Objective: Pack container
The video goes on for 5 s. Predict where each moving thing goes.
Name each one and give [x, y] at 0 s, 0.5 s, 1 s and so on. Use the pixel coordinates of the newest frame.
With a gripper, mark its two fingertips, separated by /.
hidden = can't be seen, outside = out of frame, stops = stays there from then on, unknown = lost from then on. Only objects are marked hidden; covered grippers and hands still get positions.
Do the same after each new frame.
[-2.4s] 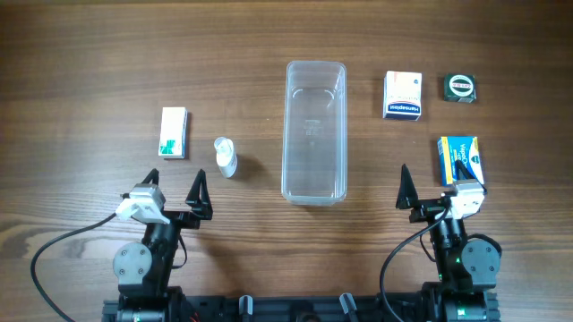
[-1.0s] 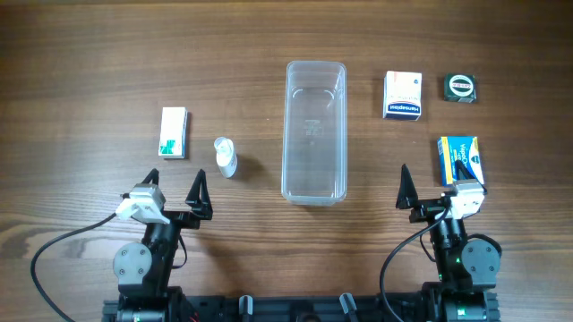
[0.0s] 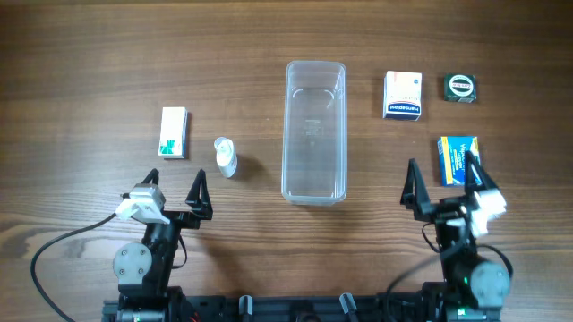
white and blue Hansaplast box: [402, 96] [402, 96] [402, 96] [402, 96] [402, 96] [402, 96] [404, 97] [383, 80] [336, 84] [314, 99] [313, 105]
robot's right gripper: [415, 160]/[466, 151] [414, 127]/[473, 109] [385, 66]/[426, 60] [384, 79]/[423, 82] [388, 96]/[427, 100] [384, 102]/[423, 105] [389, 103]/[417, 105] [381, 77]/[413, 80] [304, 105]/[338, 103] [299, 110]/[331, 110] [300, 117]/[330, 119]

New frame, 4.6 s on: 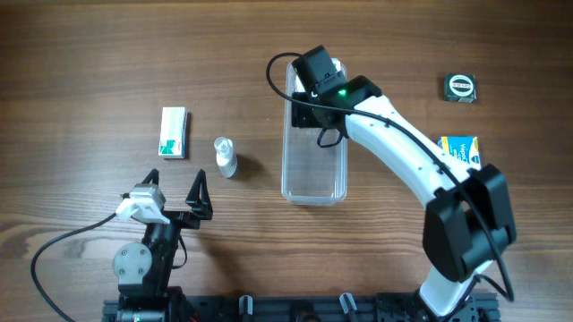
white and blue Hansaplast box: [313, 100] [312, 106] [312, 110] [313, 126] [313, 126] [312, 127] [312, 128] [312, 123] [312, 118] stops
robot's right gripper: [300, 112]/[331, 112] [300, 118]/[330, 119] [298, 120]/[329, 122] [297, 119]/[332, 120] [310, 117]/[330, 117] [323, 136]/[323, 136] [318, 153]/[318, 153] [313, 146]/[314, 146] [315, 139]/[316, 139] [312, 135]/[312, 135] [306, 112]/[313, 111]

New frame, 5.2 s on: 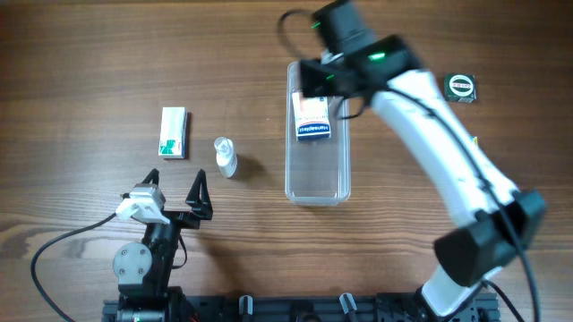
blue and yellow VapoDrops box: [460, 161] [460, 161] [460, 161] [460, 161] [460, 161] [460, 161] [460, 161] [460, 161] [457, 160] [438, 129] [376, 90]
robot's right gripper: [311, 78]/[353, 75] [472, 42]/[522, 61] [466, 101]/[519, 109] [457, 115]/[509, 120] [438, 141]/[483, 144] [446, 144]/[490, 148] [439, 152]/[482, 154] [438, 160]/[479, 163] [442, 159]/[472, 163] [420, 131]/[450, 136] [354, 71]/[385, 67]

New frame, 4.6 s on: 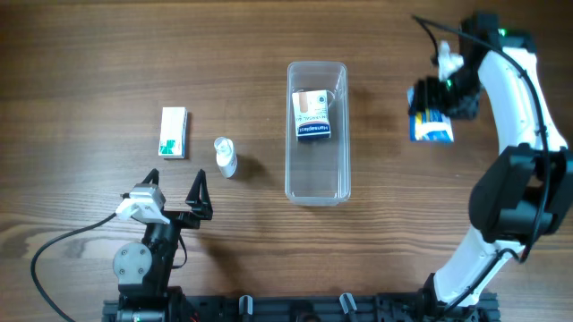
blue and yellow VapoDrops box: [430, 115] [362, 84] [328, 79] [319, 93] [314, 103] [310, 106] [307, 106] stops
robot's right gripper: [412, 112]/[442, 116] [338, 74]/[369, 69] [312, 73]/[344, 70] [302, 86]/[333, 86] [300, 106]/[332, 106] [293, 104]/[326, 104] [290, 101]/[327, 100] [382, 40]/[432, 42] [466, 63]/[512, 69] [448, 77]/[489, 82] [441, 86]/[480, 91]

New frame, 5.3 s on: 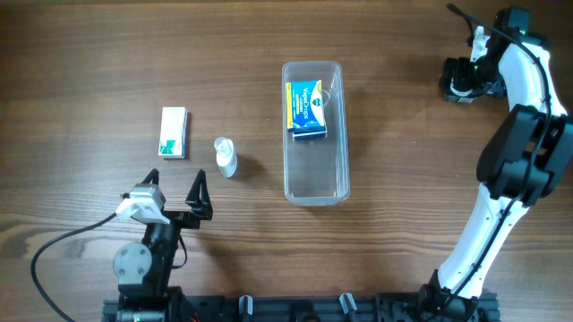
small dark green box: [460, 88] [460, 88] [460, 88] [458, 76] [423, 63] [349, 64] [312, 82] [309, 84] [306, 86] [302, 88] [302, 89]
robot's right gripper: [441, 85]/[480, 90] [438, 89]/[475, 95] [444, 86]/[470, 91] [444, 86]/[467, 91] [429, 45]/[450, 50] [324, 76]/[349, 71] [304, 75]/[331, 72] [299, 88]/[325, 87] [294, 89]/[321, 87] [291, 93]/[320, 91] [289, 94]/[319, 92]

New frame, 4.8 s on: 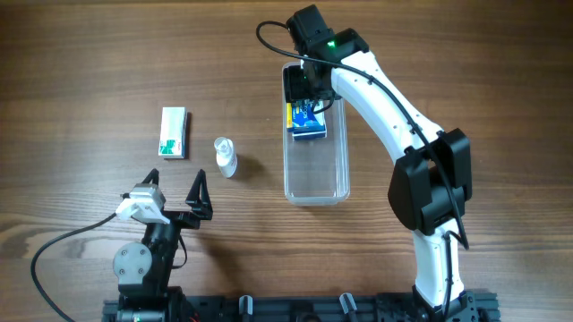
robot's left gripper: [157, 170]/[201, 172] [157, 170]/[201, 172] [157, 170]/[201, 172] [157, 170]/[201, 172] [150, 163]/[197, 166] [101, 149]/[156, 140] [105, 120]/[152, 105] [127, 122]/[168, 111] [157, 120]/[196, 121] [154, 123]/[193, 124] [156, 131]/[195, 131]
robot's right gripper: [291, 94]/[320, 92] [316, 58]/[361, 59] [487, 47]/[530, 74] [496, 62]/[535, 90] [496, 62]/[535, 90] [497, 61]/[535, 90] [497, 61]/[535, 90] [502, 48]/[540, 76] stops

